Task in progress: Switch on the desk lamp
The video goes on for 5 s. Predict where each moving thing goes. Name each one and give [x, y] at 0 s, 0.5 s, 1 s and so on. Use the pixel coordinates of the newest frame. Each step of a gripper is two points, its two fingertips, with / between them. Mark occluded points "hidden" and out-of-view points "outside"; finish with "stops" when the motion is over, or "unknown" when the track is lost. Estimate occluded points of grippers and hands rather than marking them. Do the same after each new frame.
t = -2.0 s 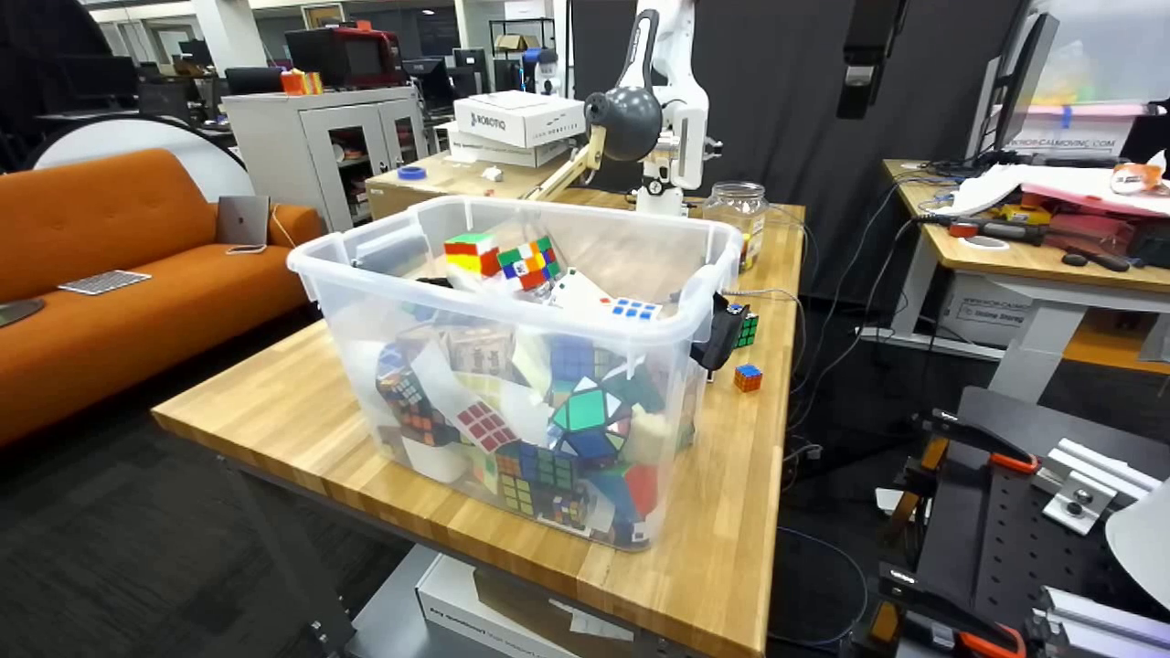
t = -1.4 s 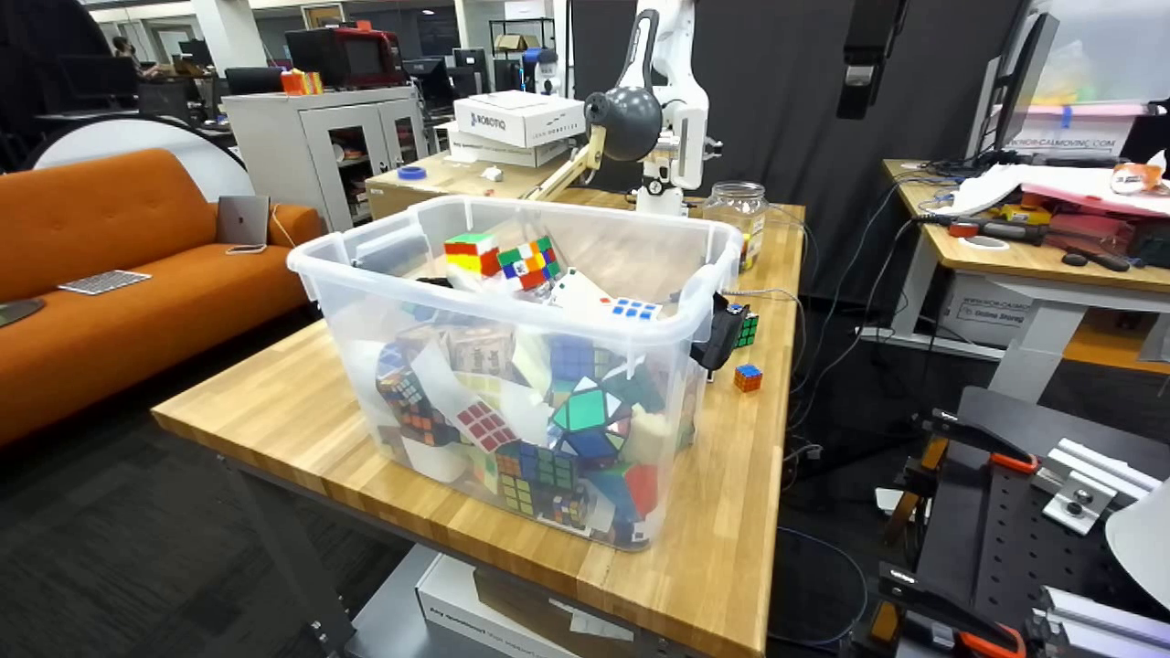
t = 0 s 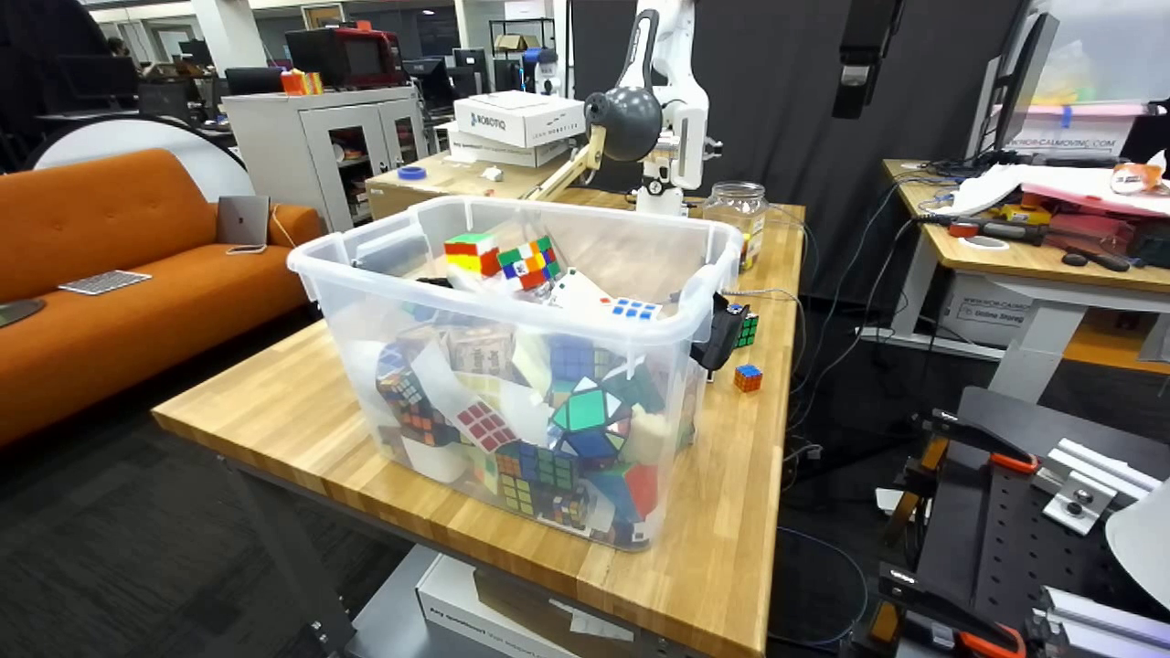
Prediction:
gripper: [855, 102]/[847, 116] [835, 118]/[821, 136] [833, 118]/[819, 136] [833, 119]/[819, 137] [781, 136]/[756, 158] [753, 134]/[724, 155] [753, 134]/[724, 155] [762, 125]/[726, 144] [748, 142]/[710, 160] [744, 146]/[706, 165] [742, 149]/[704, 168]

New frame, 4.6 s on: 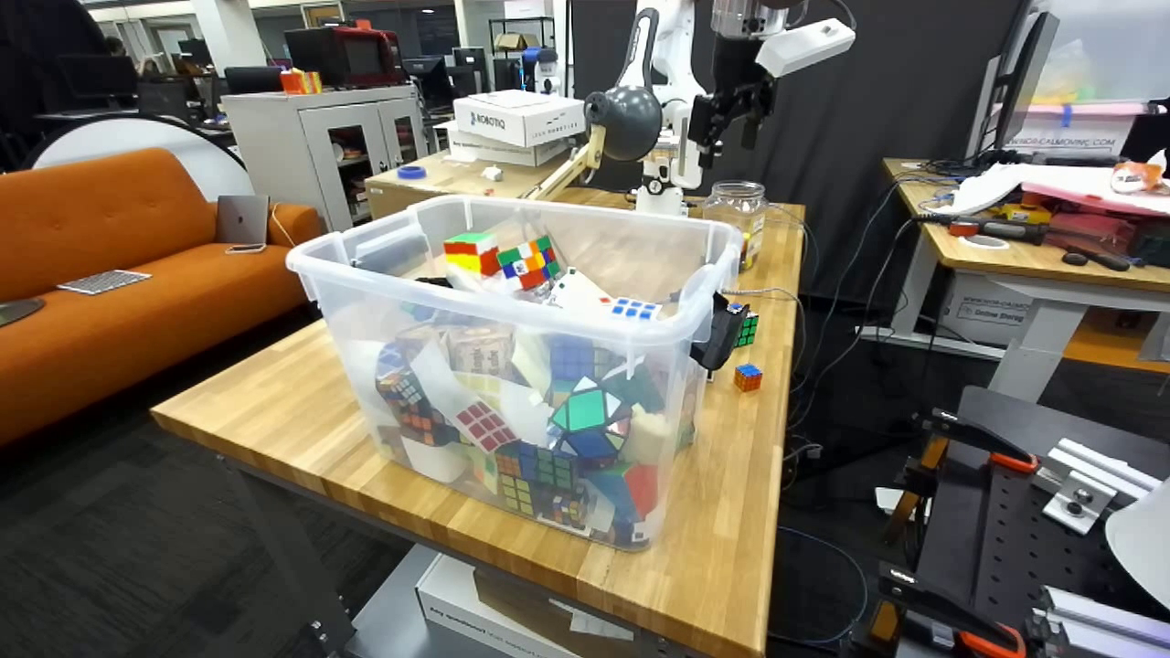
gripper: [744, 146]/[706, 166] [737, 151]/[700, 170] [708, 186]/[670, 201] [705, 199]/[667, 213] [703, 199]/[666, 213] [703, 200]/[664, 212] [702, 208]/[660, 215] [701, 216]/[658, 223] [701, 216]/[658, 223] [700, 217]/[655, 217] [702, 228]/[658, 228]

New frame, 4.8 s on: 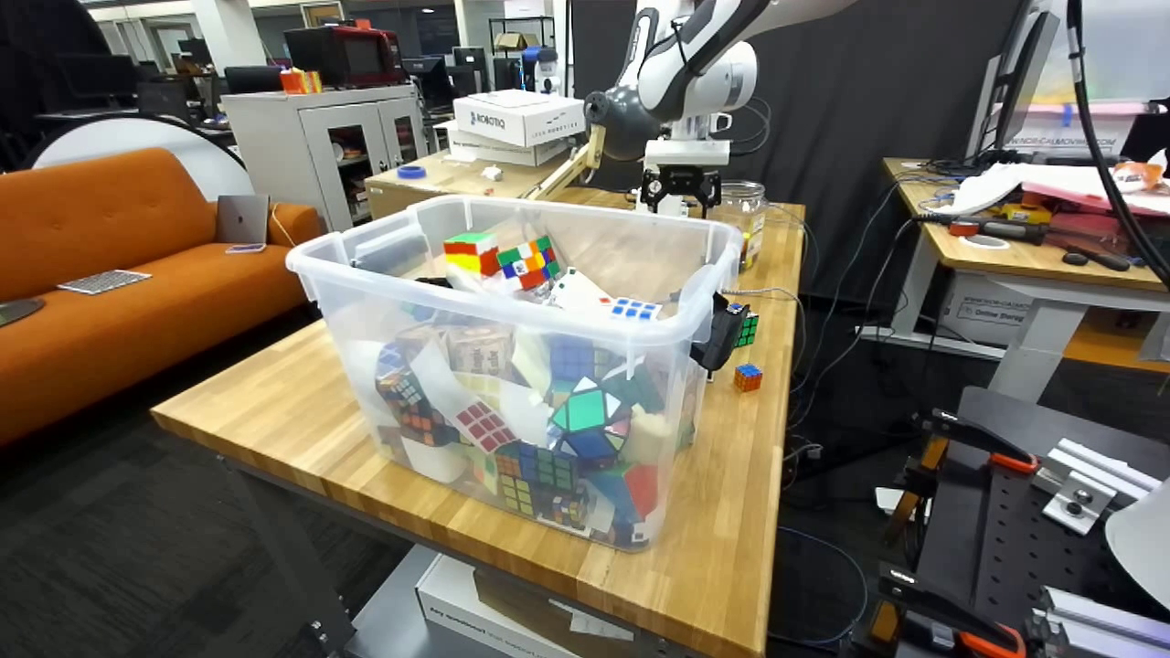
gripper: [700, 223]/[657, 222] [701, 228]/[658, 228] [699, 229]/[656, 229] [702, 234]/[659, 237] [700, 257]/[671, 260] [680, 263]/[674, 264] [681, 270]/[680, 270] [685, 277]/[684, 277] stops

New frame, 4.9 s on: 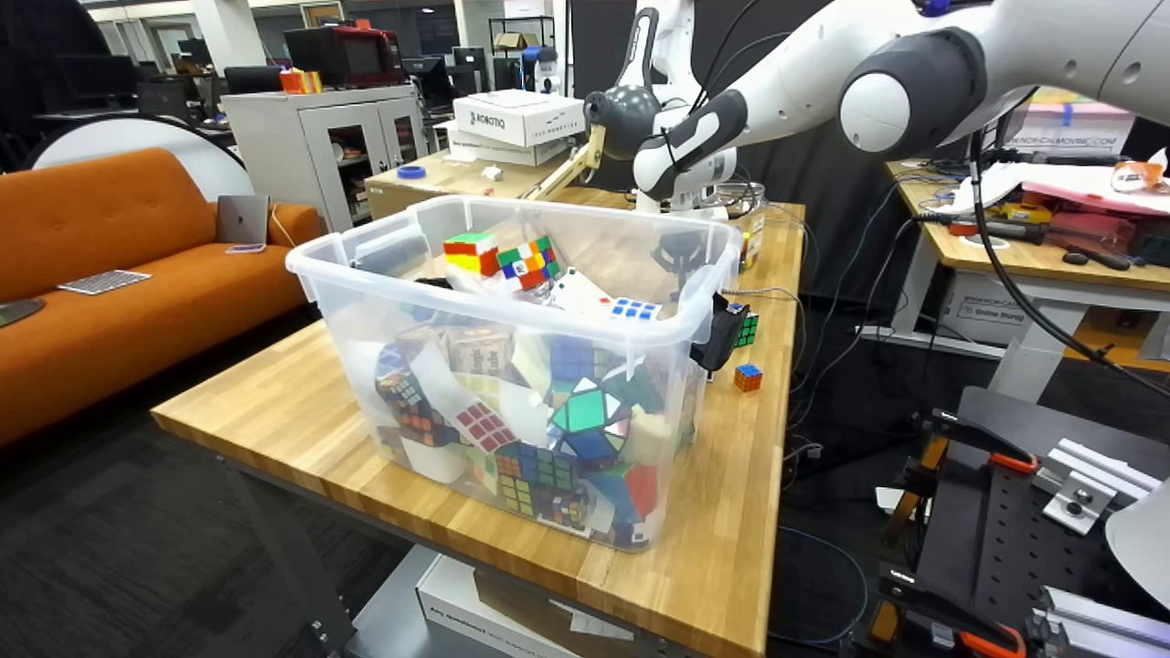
gripper: [682, 286]/[682, 286] [683, 285]/[682, 285] [681, 288]/[680, 288] [680, 290]/[680, 290] [676, 284]/[675, 284] [670, 266]/[670, 266] [666, 254]/[666, 254] [686, 229]/[686, 229] [703, 194]/[703, 194] [713, 162]/[713, 162] [741, 159]/[740, 159]

